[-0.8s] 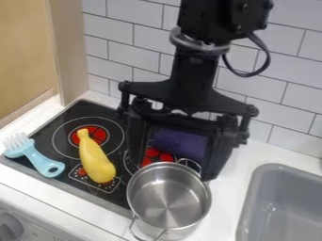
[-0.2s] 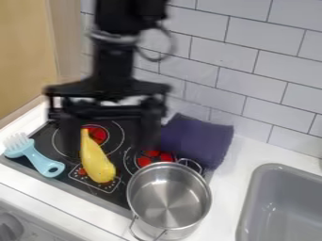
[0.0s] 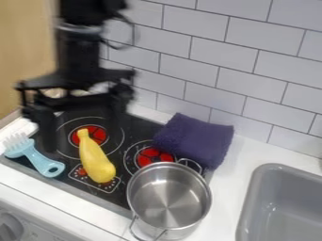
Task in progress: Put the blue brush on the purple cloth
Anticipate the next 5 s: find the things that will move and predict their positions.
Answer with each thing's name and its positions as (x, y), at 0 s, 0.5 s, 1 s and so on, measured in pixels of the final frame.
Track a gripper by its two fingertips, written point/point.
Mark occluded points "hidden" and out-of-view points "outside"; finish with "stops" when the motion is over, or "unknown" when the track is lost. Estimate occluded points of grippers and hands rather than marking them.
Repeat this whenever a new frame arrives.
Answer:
light blue brush: (33, 155) (33, 155) (33, 155) (32, 155) (32, 154) (32, 154) (65, 136) (107, 114) (140, 116) (169, 124) (188, 129)
black robot gripper: (50, 150)/(114, 132) (23, 147)/(71, 127) (18, 153)/(57, 134) (20, 161)/(56, 144) (23, 164)/(52, 150) (27, 165)/(45, 155) (60, 145)/(78, 138) (101, 121)/(119, 115) (133, 123)/(150, 117) (163, 132)/(179, 126) (175, 133)/(193, 128)

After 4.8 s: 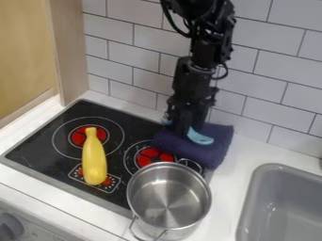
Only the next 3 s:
black robot gripper: (180, 137)/(196, 131) (166, 126)/(190, 124) (152, 114)/(184, 118) (138, 102)/(178, 111) (126, 102)/(166, 118) (123, 115)/(163, 137) (151, 132)/(194, 157)

